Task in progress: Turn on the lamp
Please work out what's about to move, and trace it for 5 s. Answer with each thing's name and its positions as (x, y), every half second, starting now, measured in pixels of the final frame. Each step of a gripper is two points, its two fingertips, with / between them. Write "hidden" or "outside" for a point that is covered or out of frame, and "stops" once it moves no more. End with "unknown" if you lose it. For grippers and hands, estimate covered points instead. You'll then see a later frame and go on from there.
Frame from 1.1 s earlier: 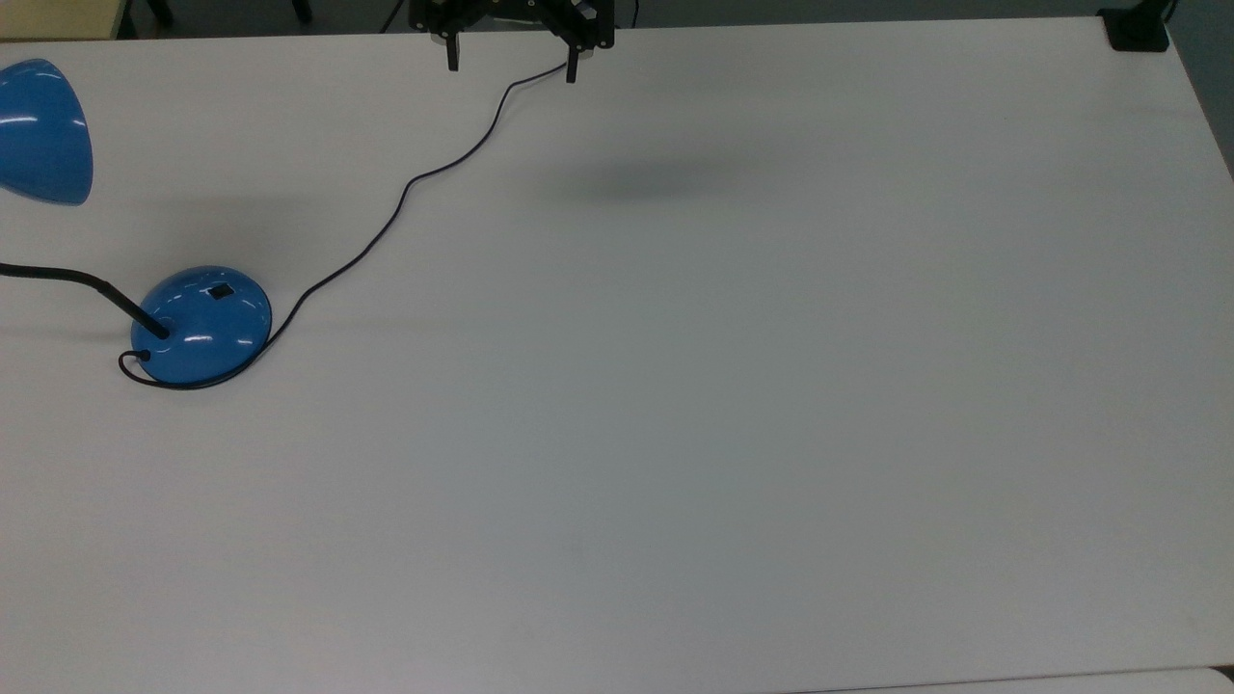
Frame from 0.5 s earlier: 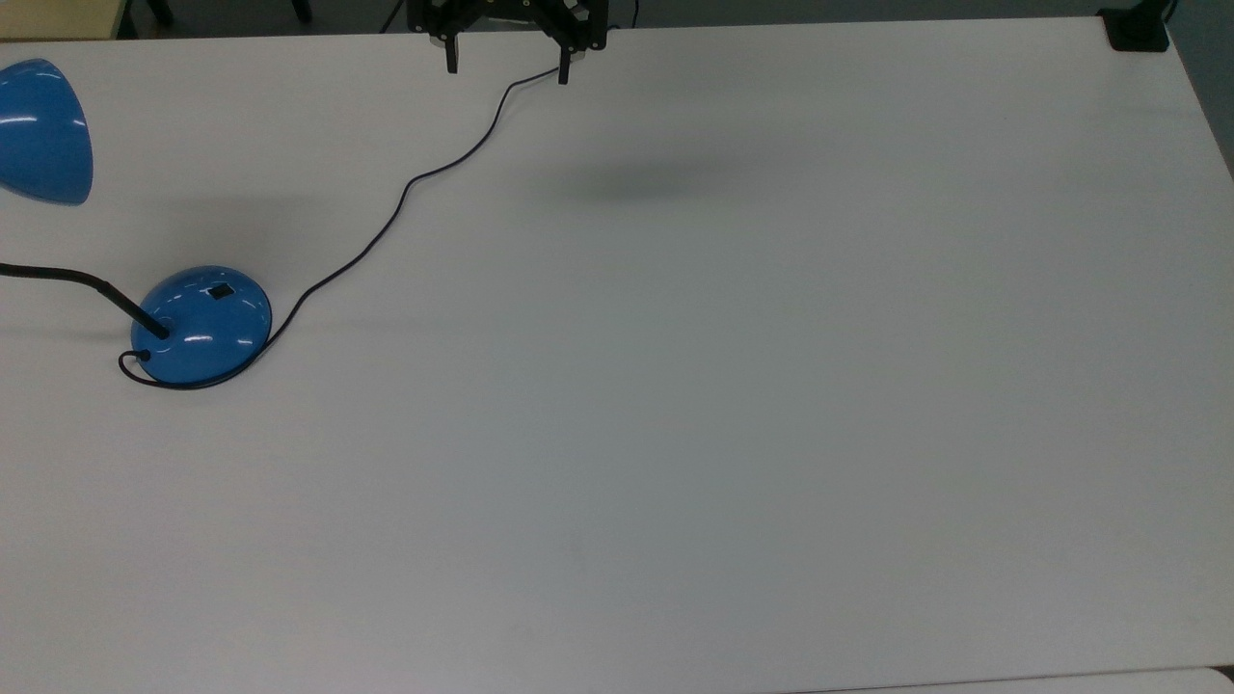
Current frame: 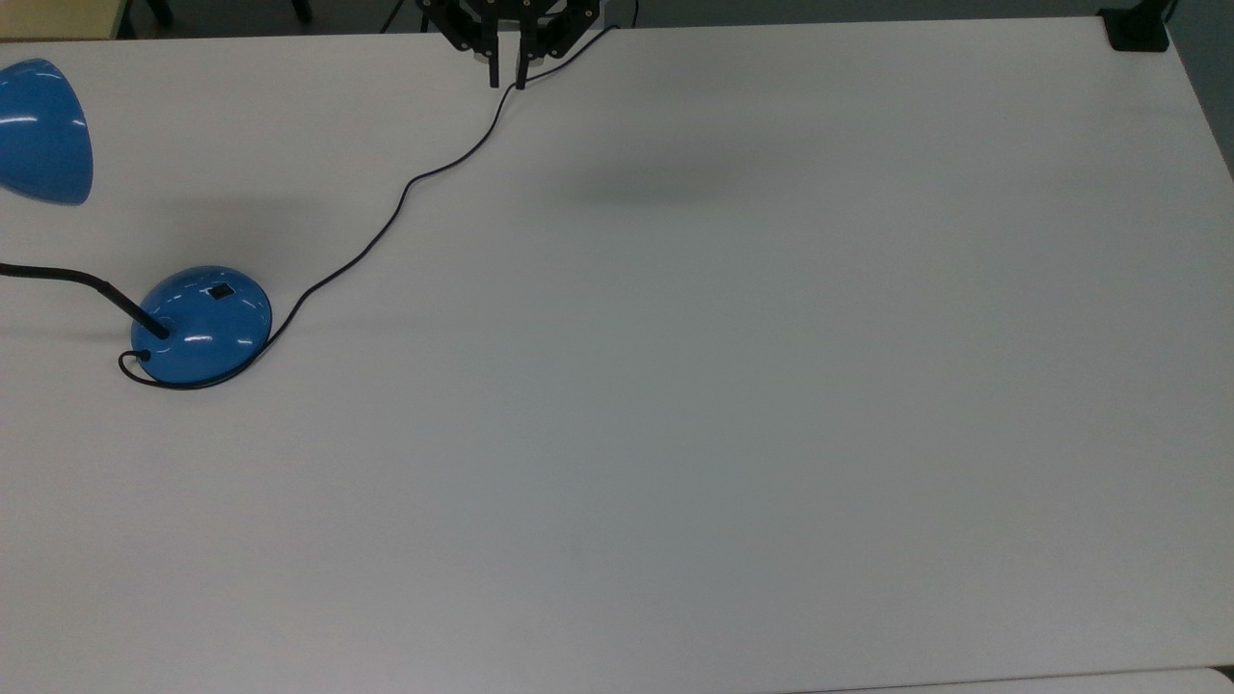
gripper: (496, 76)/(521, 77) (471, 90)/(472, 90) (384, 165)/(385, 165) (287, 222)/(288, 223) (230, 258)/(231, 259) (222, 288)/(222, 288) (217, 302)/(218, 302) (221, 308)/(222, 308) (399, 268)/(400, 268) (490, 139)/(498, 139) (495, 85)/(561, 86)

